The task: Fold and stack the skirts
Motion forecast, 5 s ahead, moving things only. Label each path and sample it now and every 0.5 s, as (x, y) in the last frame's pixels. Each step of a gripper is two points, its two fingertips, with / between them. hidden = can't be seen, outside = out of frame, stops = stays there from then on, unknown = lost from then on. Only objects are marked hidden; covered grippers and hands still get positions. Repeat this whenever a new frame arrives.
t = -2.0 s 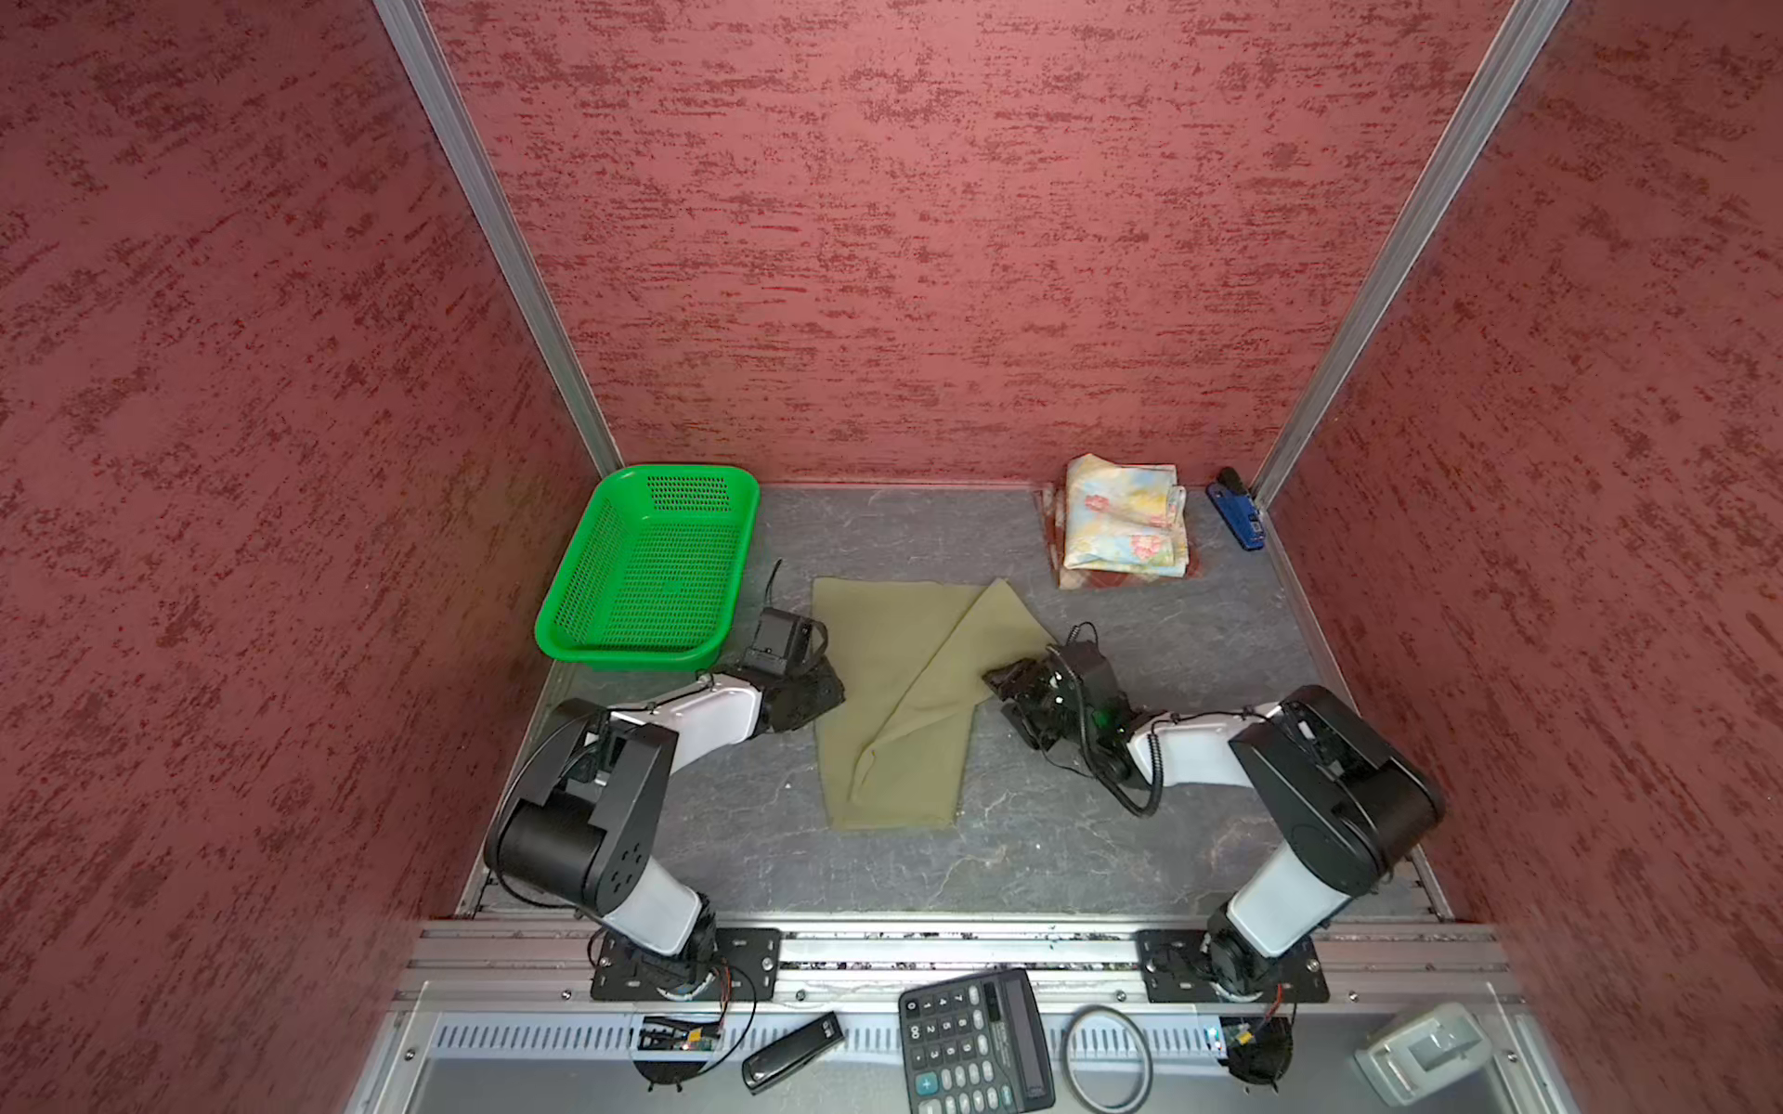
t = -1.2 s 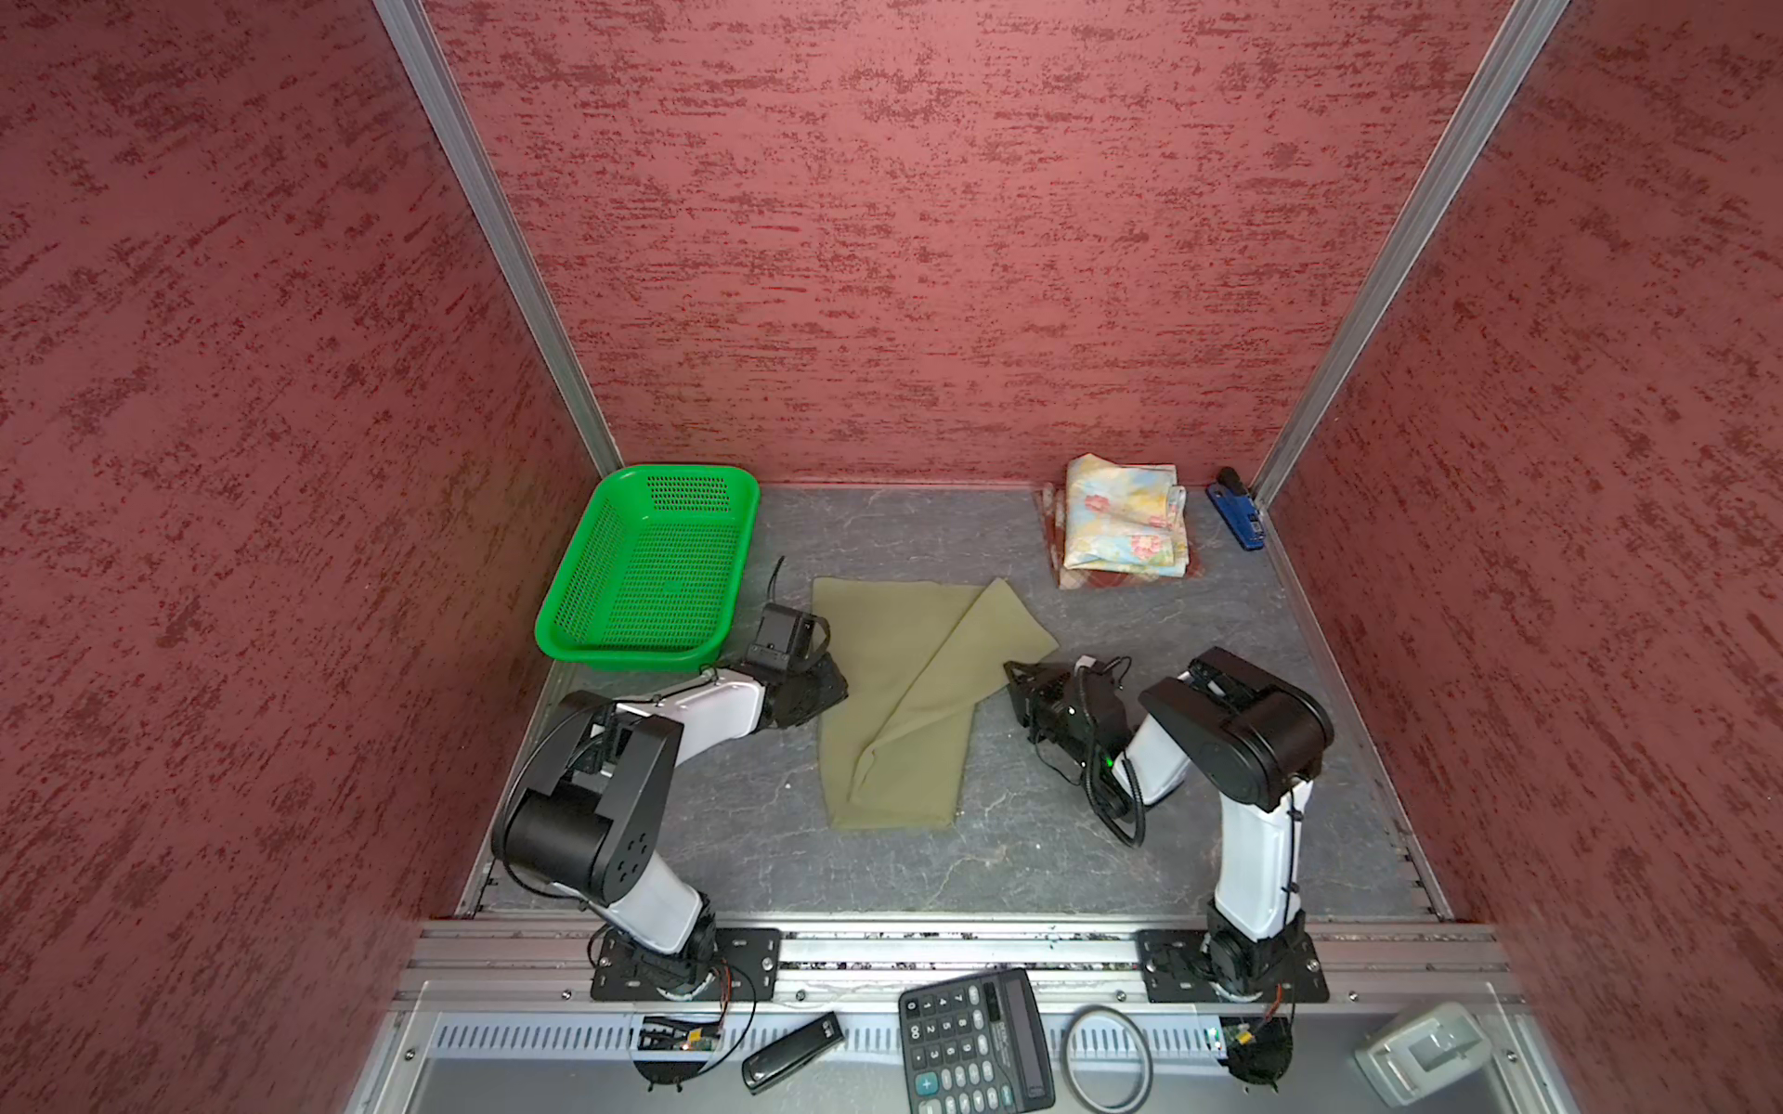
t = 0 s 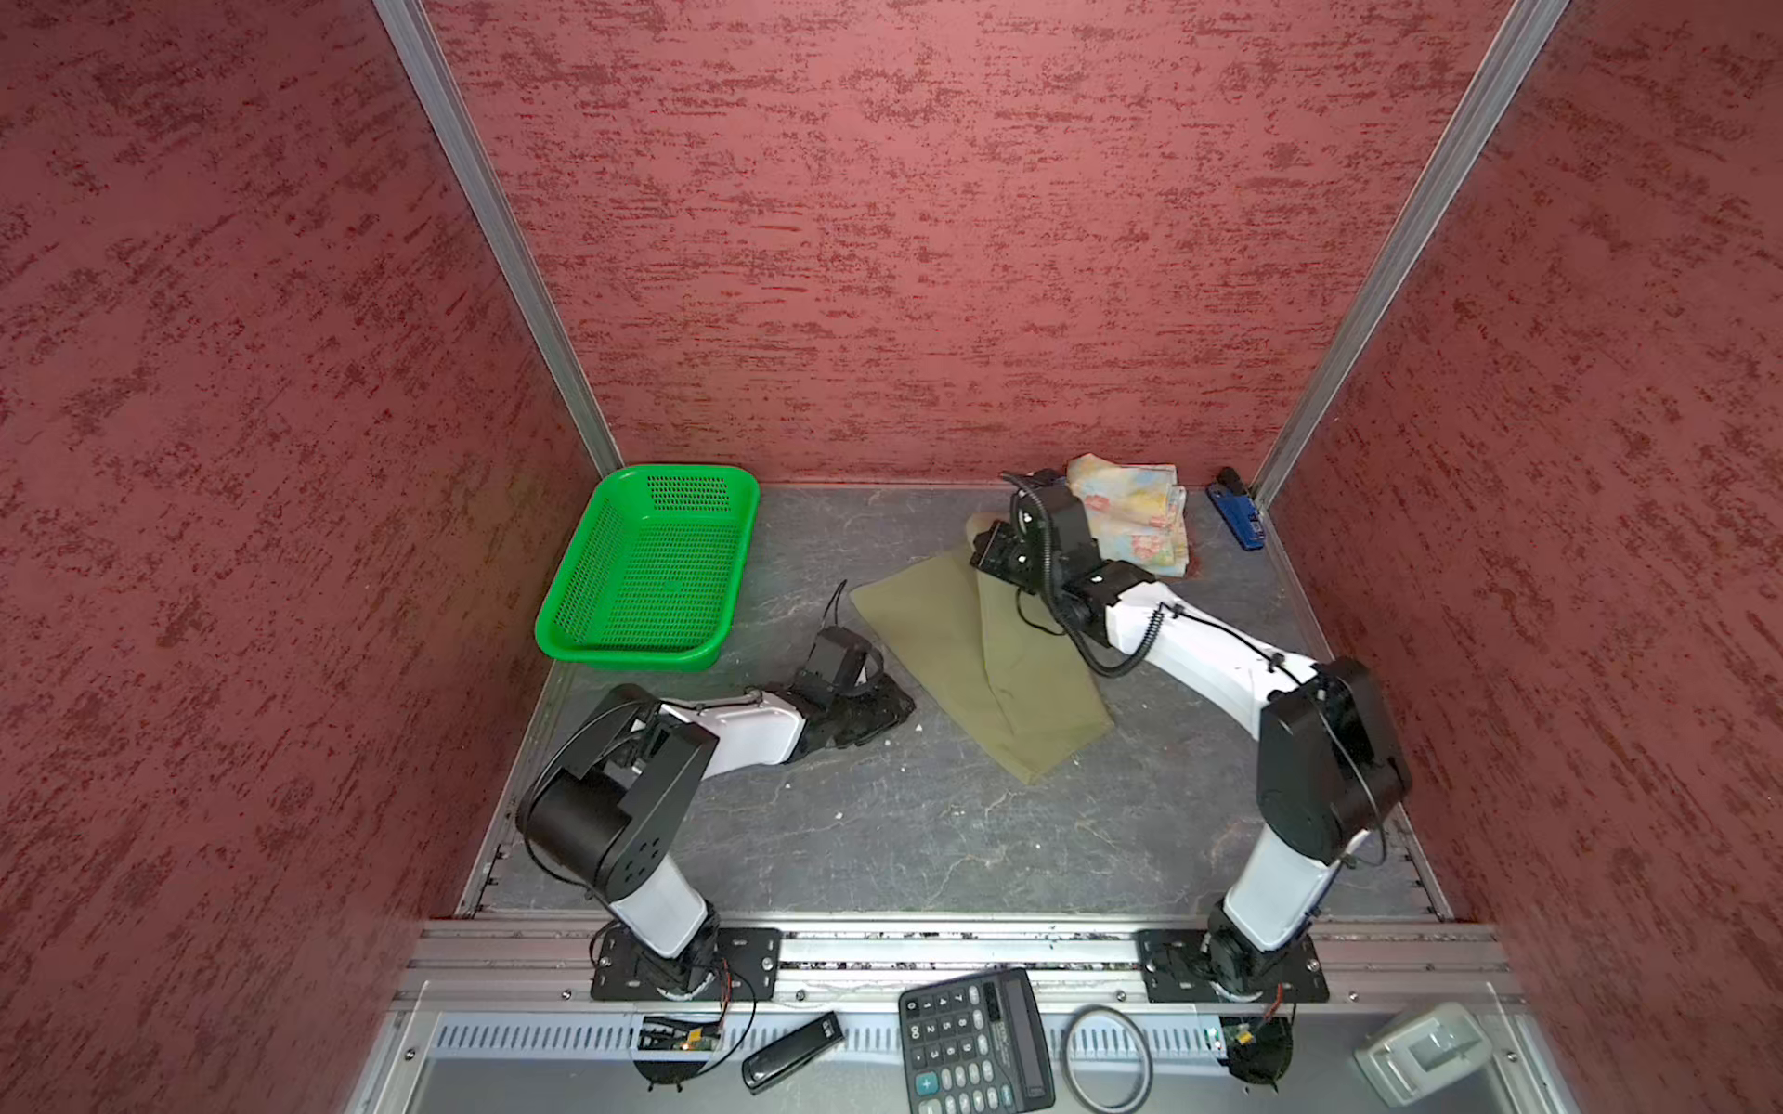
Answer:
olive green skirt: (992, 654) (995, 671) (984, 654) (984, 654) (968, 659) (933, 665) (914, 665) stops
robot's left gripper: (890, 720)/(911, 708) (872, 722)/(893, 709) (854, 679)/(880, 665) (896, 582)/(923, 575) (868, 621)/(893, 613) (839, 715)/(866, 702) (820, 719)/(856, 696) (830, 777)/(852, 753) (846, 757)/(861, 738) (860, 750)/(861, 748) (858, 741)/(858, 740)
robot's right gripper: (974, 542)/(975, 542) (892, 594)/(936, 597) (1013, 649)/(1060, 662) (1028, 693)/(1076, 706) (1001, 677)/(1048, 680) (944, 627)/(987, 618) (1005, 603)/(1051, 607) (1016, 629)/(1058, 639) (1016, 637)/(1057, 648) (1014, 644)/(1055, 656) (999, 642)/(1033, 654)

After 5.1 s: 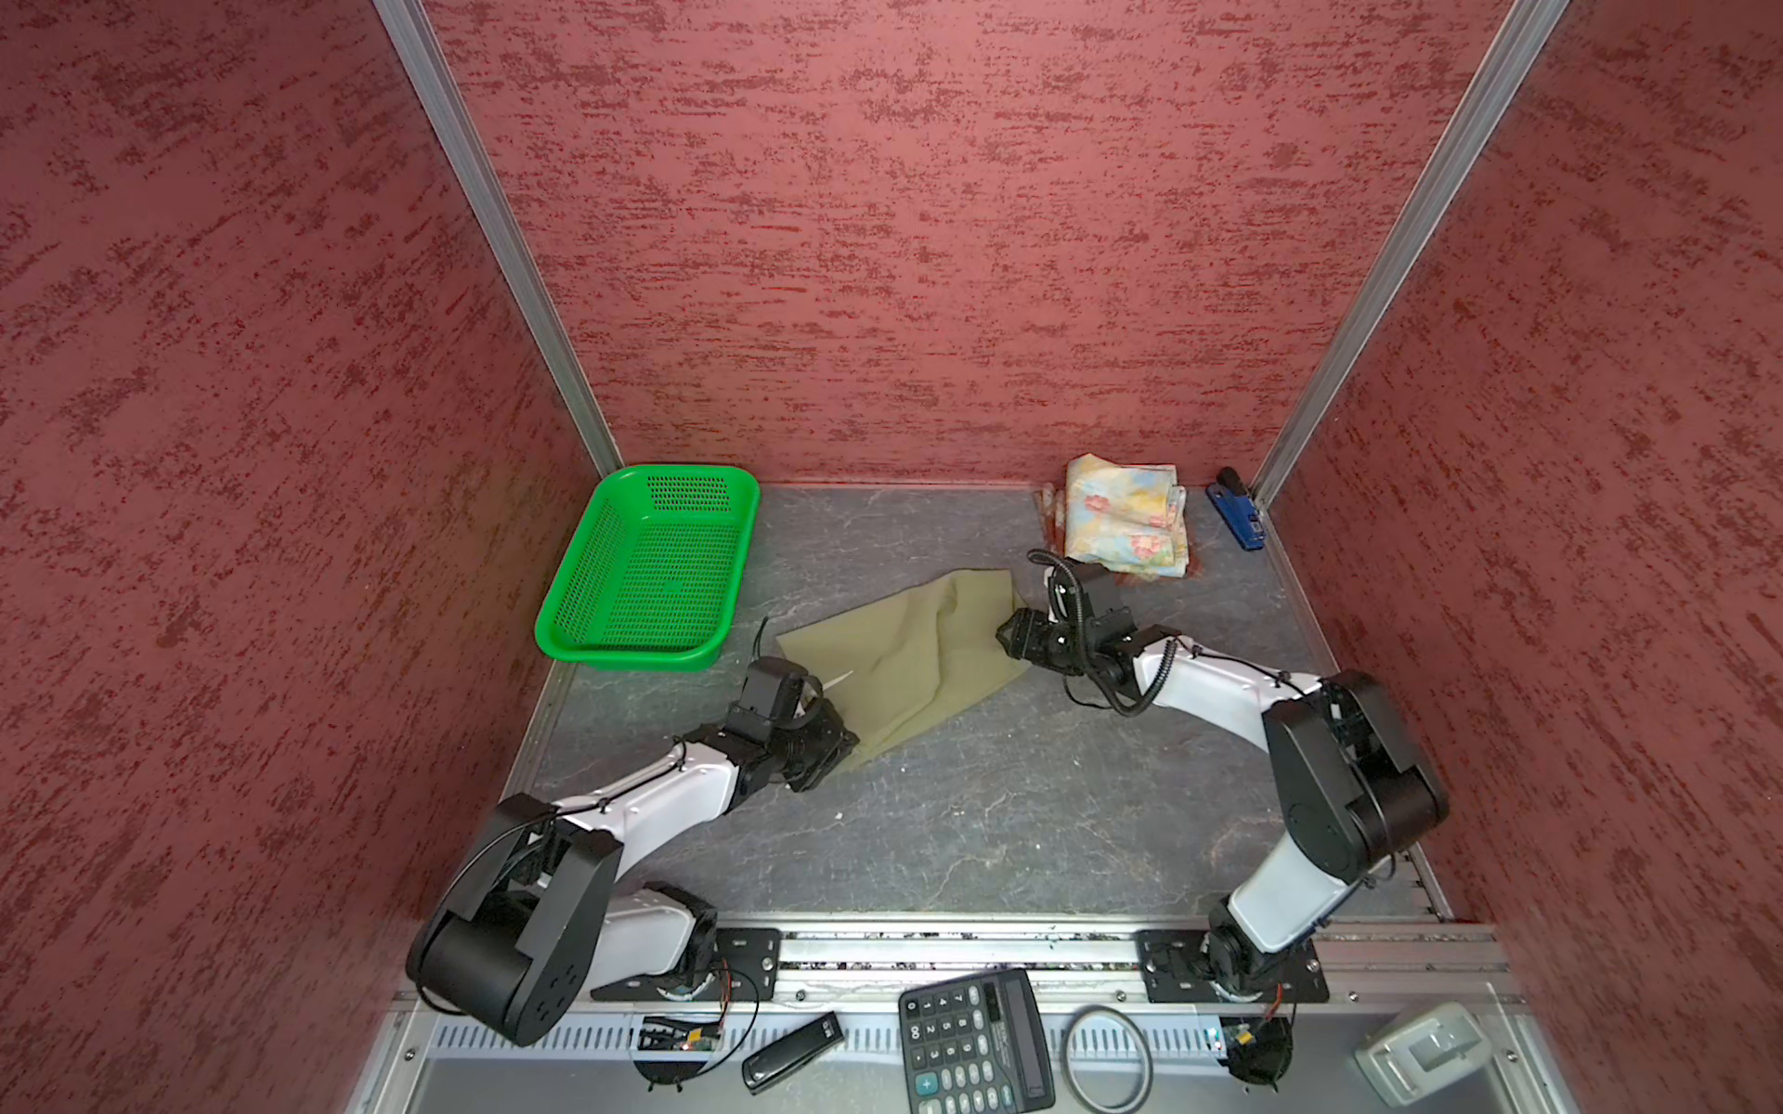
olive green skirt: (905, 660) (905, 660) (904, 660) (903, 663) (904, 669) (906, 677) (907, 684) (905, 685) (908, 689) (916, 696) (951, 690)
robot's left gripper: (856, 742)/(857, 741) (851, 739)/(852, 738) (850, 737)/(851, 736) (817, 690)/(818, 689) (790, 680)/(791, 679) (820, 769)/(821, 768) (805, 781)/(827, 760) (777, 762)/(823, 726) (775, 741)/(811, 717) (785, 712)/(822, 695) (827, 681)/(865, 668)
robot's right gripper: (997, 634)/(1030, 645) (989, 641)/(1015, 648) (993, 637)/(1006, 640) (999, 600)/(1000, 600) (1036, 569)/(1037, 569) (1053, 636)/(1054, 636) (1050, 647)/(1078, 654) (1034, 613)/(1072, 621) (1033, 649)/(1063, 656) (1050, 698)/(1070, 705) (1065, 673)/(1098, 686)

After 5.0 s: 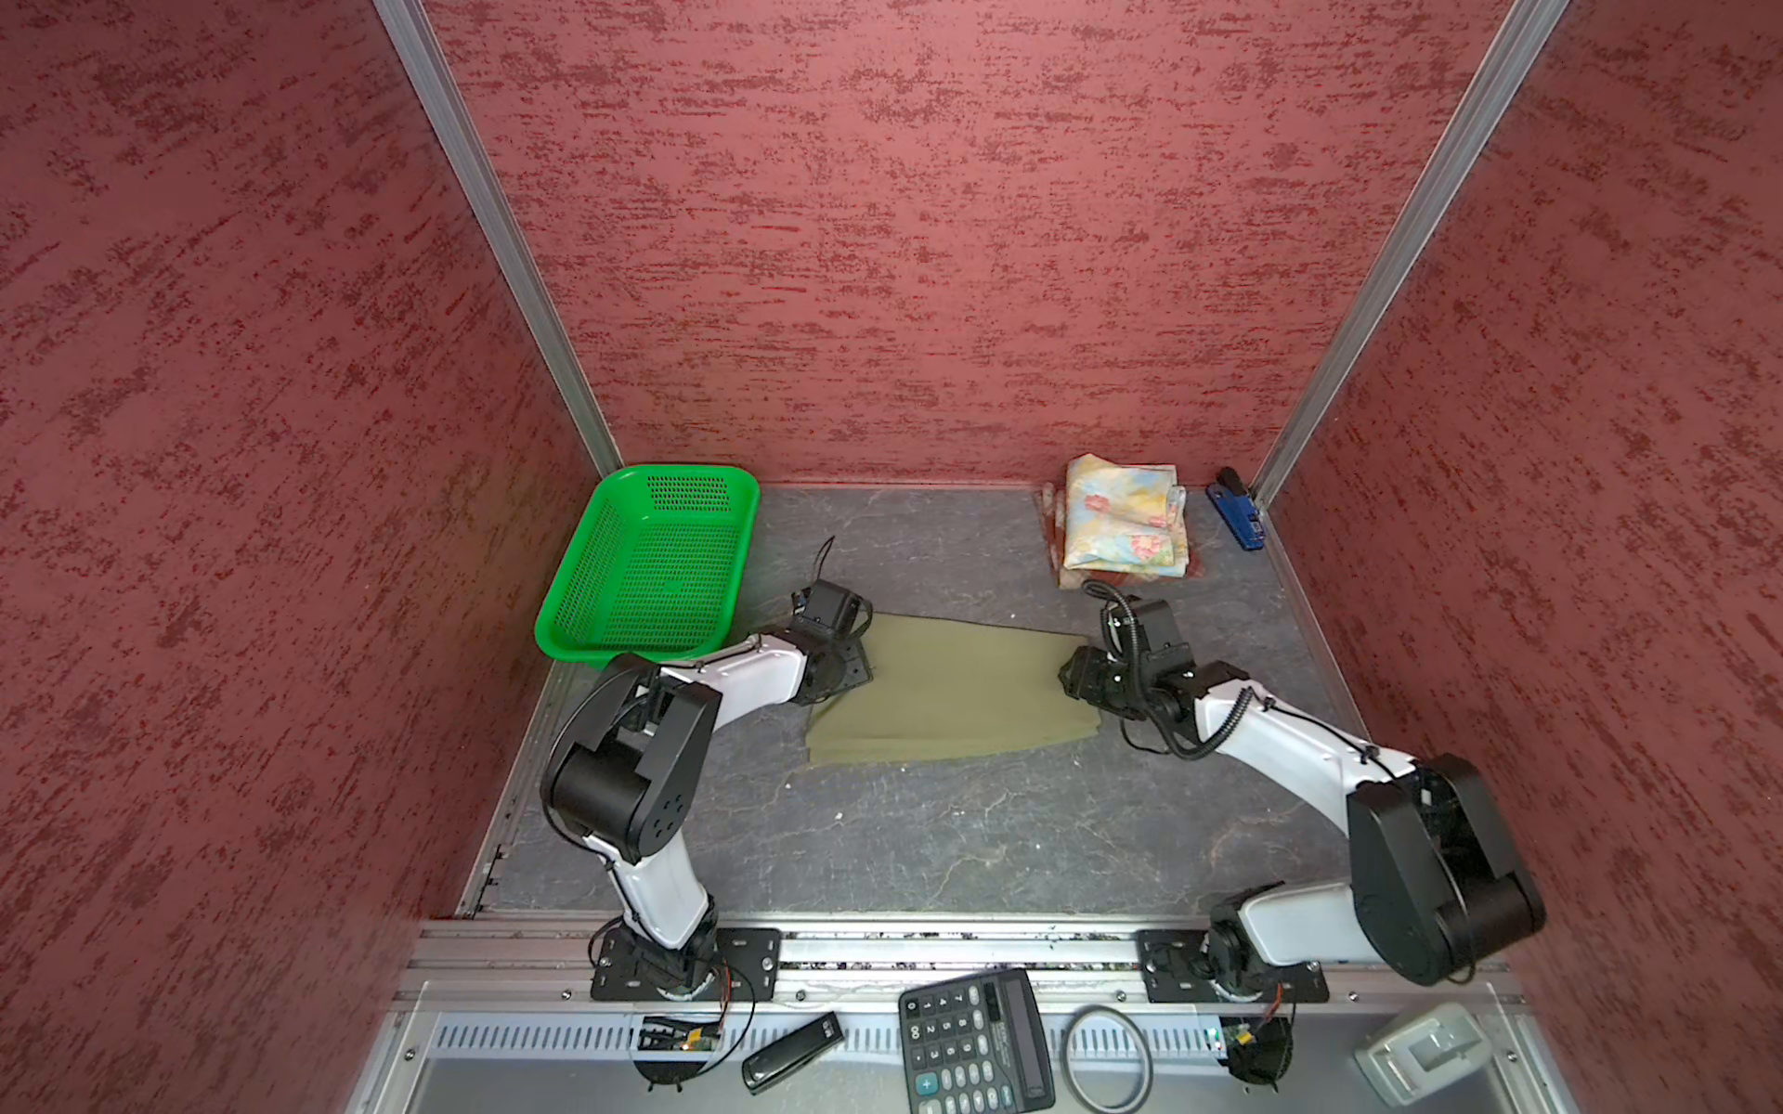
robot's left gripper: (824, 683)/(861, 669) (825, 681)/(870, 666) (819, 695)/(856, 683) (847, 681)/(849, 680) (876, 676)/(878, 676) (889, 677)/(890, 676) (886, 680)/(888, 680) (881, 689)/(883, 688) stops
robot's right gripper: (1062, 674)/(1095, 687) (1097, 682)/(1126, 700) (1085, 675)/(1107, 689) (1094, 684)/(1095, 685) (1097, 631)/(1099, 632) (986, 616)/(988, 616) (904, 635)/(938, 643) (917, 611)/(957, 617) (904, 669)/(947, 666) (914, 685)/(943, 681) (927, 678)/(929, 678)

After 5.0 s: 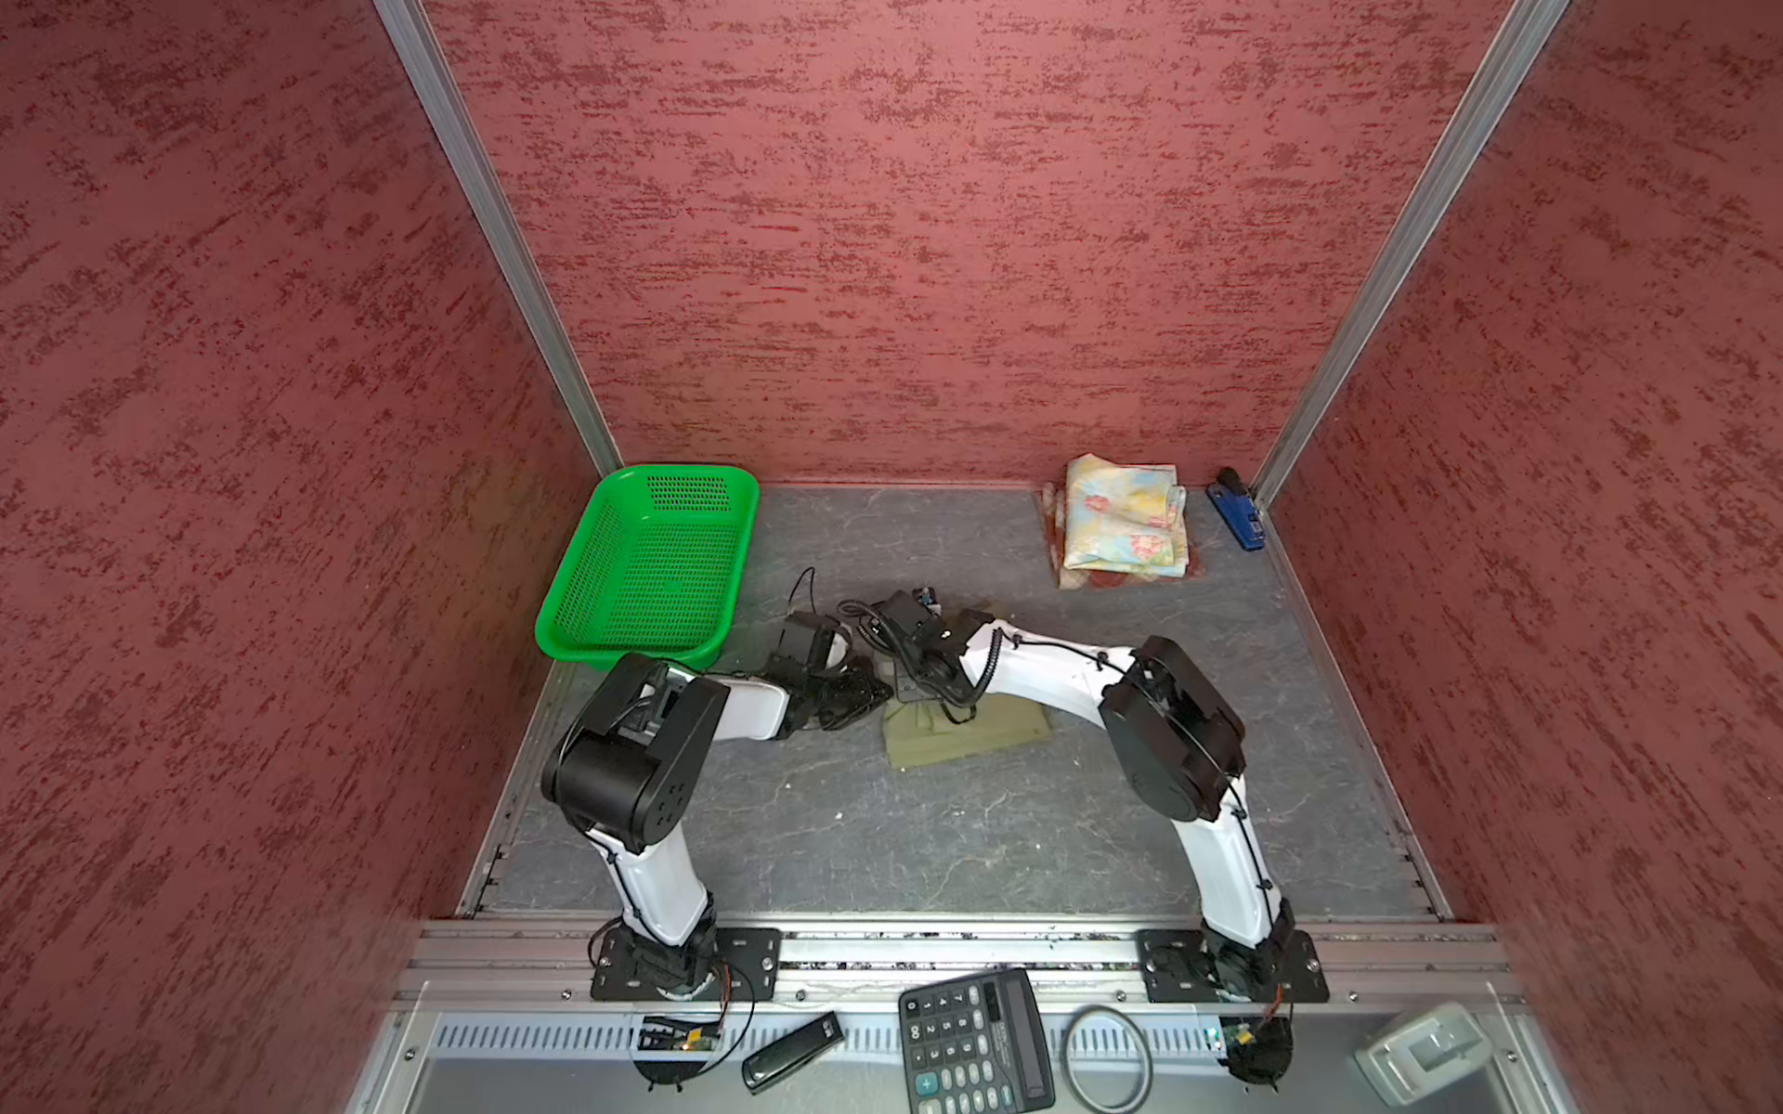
olive green skirt: (961, 705) (956, 699) (952, 699) (947, 696) (950, 693) (944, 693) (927, 681) stops
robot's left gripper: (889, 697)/(891, 696) (890, 697)/(891, 696) (890, 697)/(891, 696) (866, 707)/(880, 697) (857, 664)/(895, 656) (852, 684)/(886, 680) (862, 663)/(872, 662) stops
robot's right gripper: (927, 678)/(929, 678) (915, 658)/(918, 658) (903, 669)/(905, 669) (919, 658)/(961, 664) (1007, 617)/(1061, 633) (993, 639)/(1044, 650) (967, 627)/(1006, 636) (952, 617)/(976, 628) (958, 610)/(987, 625) (975, 599)/(996, 609) (958, 633)/(971, 643)

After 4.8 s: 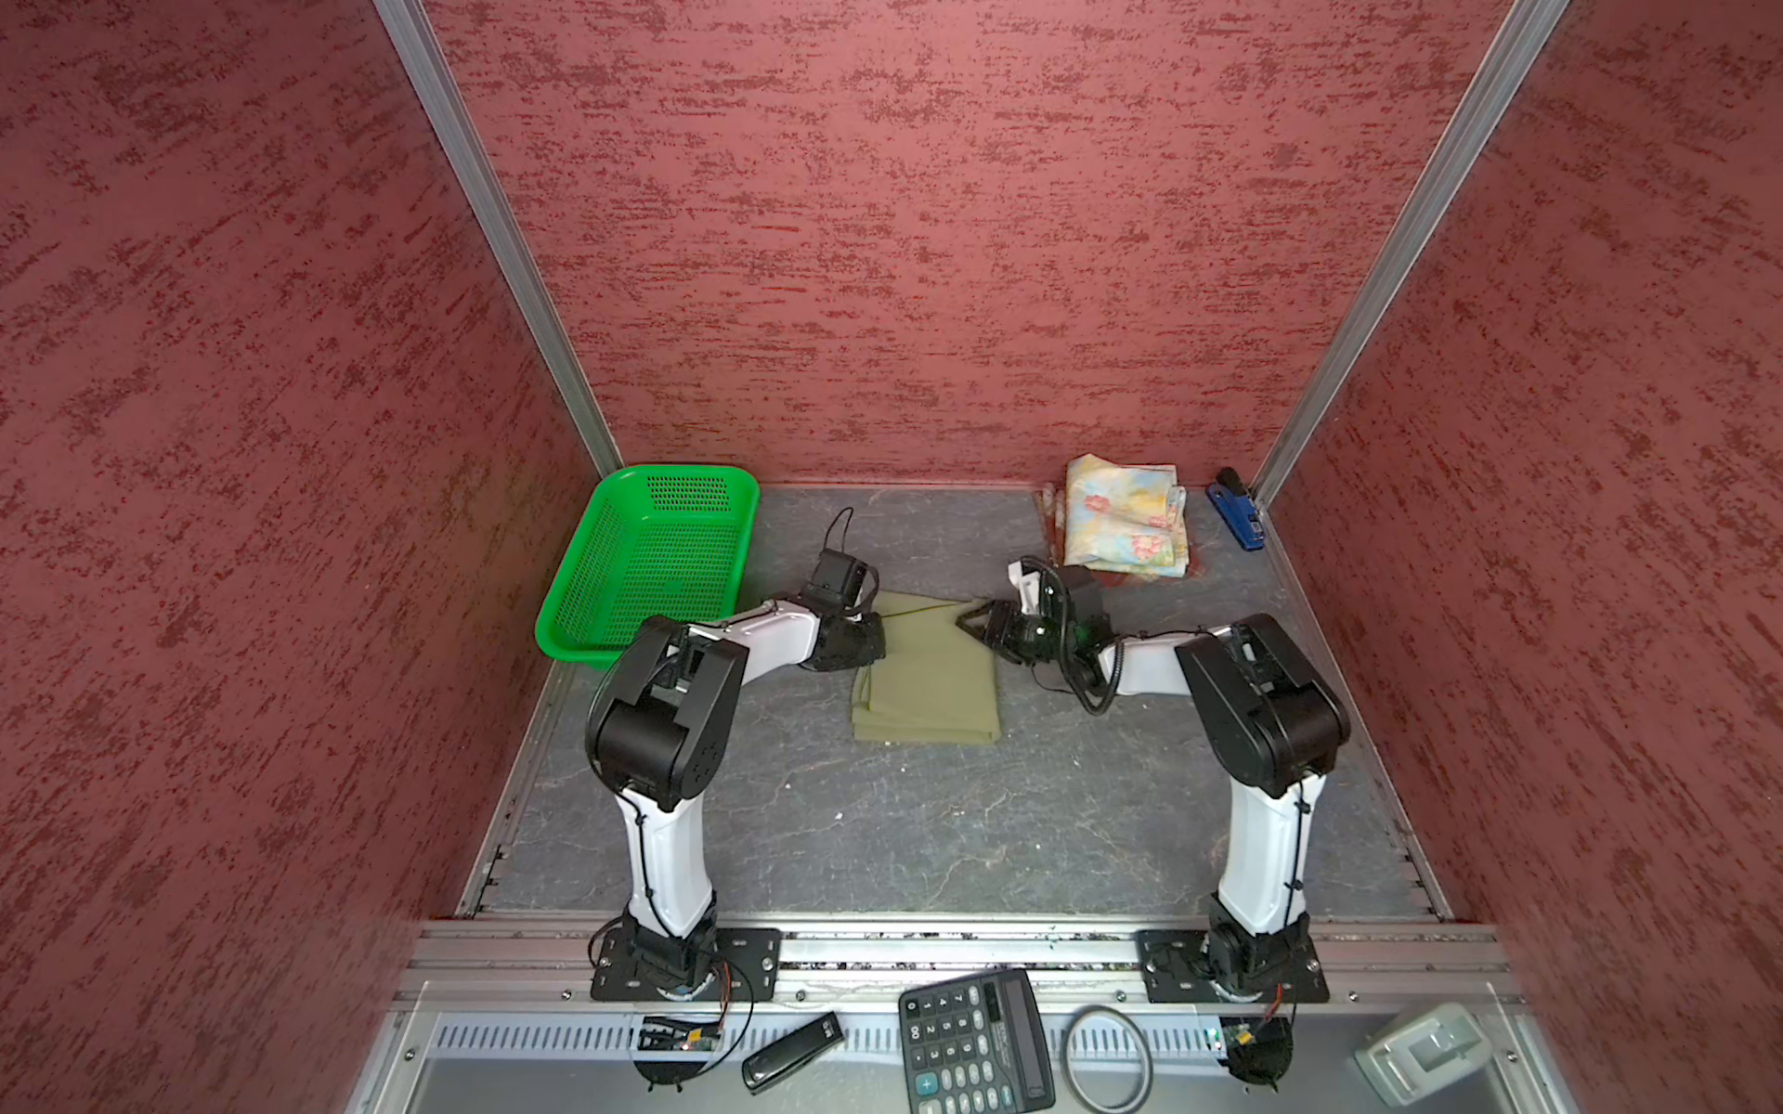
olive green skirt: (925, 671) (925, 669) (925, 668) (929, 667) (931, 666) (928, 668) (960, 618) (1014, 563) (1068, 514) (1094, 506) (1118, 496)
robot's left gripper: (869, 653)/(873, 652) (870, 652)/(874, 651) (870, 652)/(874, 651) (872, 652)/(876, 651) (875, 649)/(879, 648) (875, 649)/(879, 648) (872, 660)/(898, 652) (878, 650)/(910, 640) stops
robot's right gripper: (958, 621)/(973, 632) (966, 623)/(985, 635) (980, 612)/(1010, 629) (966, 607)/(994, 617) (961, 604)/(983, 611) (967, 619)/(969, 619) (979, 558)/(983, 558) (1030, 501)/(1034, 501) (1095, 451)/(1099, 451) (1122, 441)/(1127, 440) (1156, 427)/(1161, 426)

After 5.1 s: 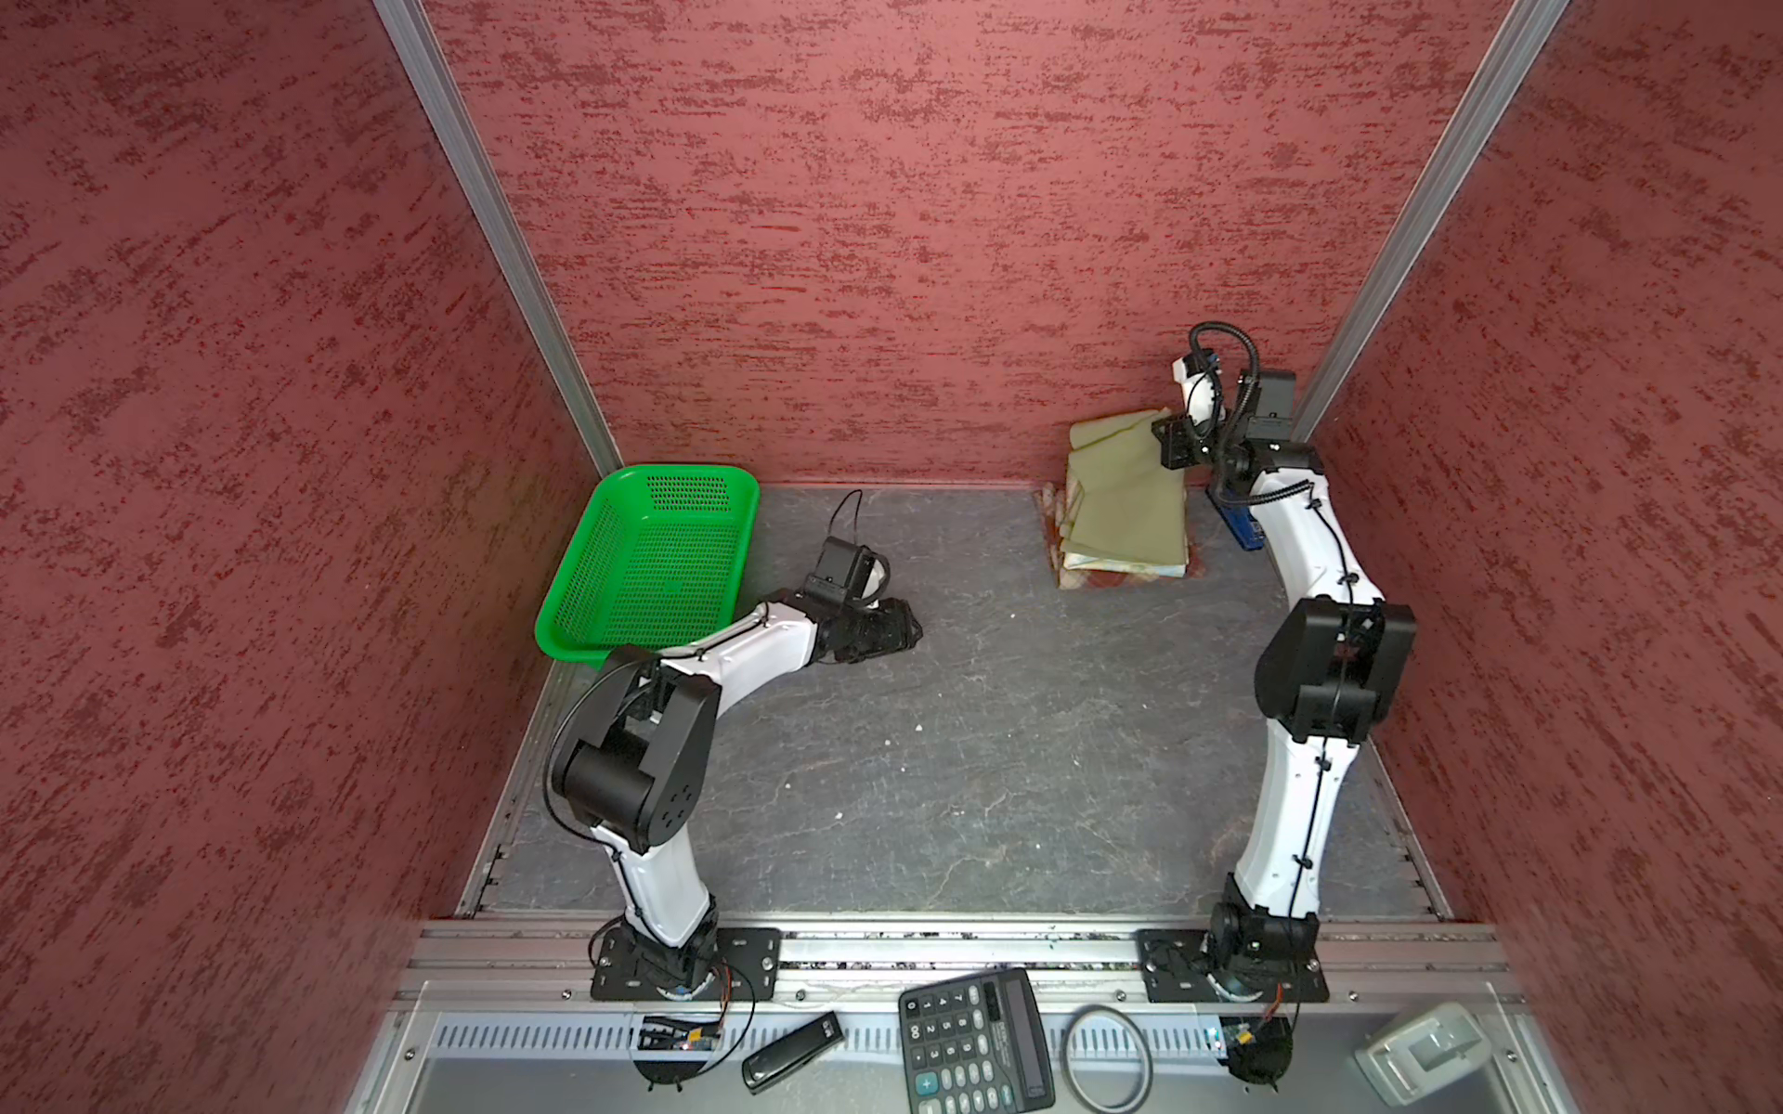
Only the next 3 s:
robot's left gripper: (888, 641)/(922, 632) (887, 640)/(922, 632) (842, 584)/(902, 571) (750, 547)/(823, 538) (695, 604)/(763, 593) stops
robot's right gripper: (1158, 426)/(1162, 425) (1152, 447)/(1179, 445) (1193, 416)/(1263, 423) (1229, 448)/(1318, 458) (1193, 623)/(1269, 640) (1180, 646)/(1252, 663) (1171, 635)/(1240, 651)

